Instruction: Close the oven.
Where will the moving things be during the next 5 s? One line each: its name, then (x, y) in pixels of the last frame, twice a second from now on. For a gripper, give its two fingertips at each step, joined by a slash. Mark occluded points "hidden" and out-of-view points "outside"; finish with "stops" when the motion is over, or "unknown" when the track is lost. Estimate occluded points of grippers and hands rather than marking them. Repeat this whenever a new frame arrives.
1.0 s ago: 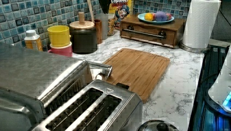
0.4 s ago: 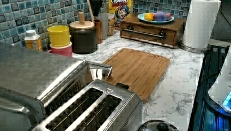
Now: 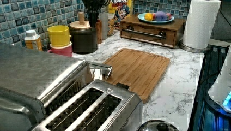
toaster oven door: (80, 72) (80, 72) (80, 72) (80, 72) (80, 72) (80, 72) (80, 72) (77, 69) (74, 67) (69, 64) (63, 63)
black robot gripper: (92, 27)/(94, 27) (88, 43)/(90, 42) (84, 58)/(87, 56) (83, 61)/(85, 60) (83, 63)/(85, 62) (83, 64)/(86, 63) (84, 65)/(86, 64) (83, 61)/(85, 60) (81, 56)/(84, 55) (73, 53)/(76, 52) (61, 50)/(63, 50)

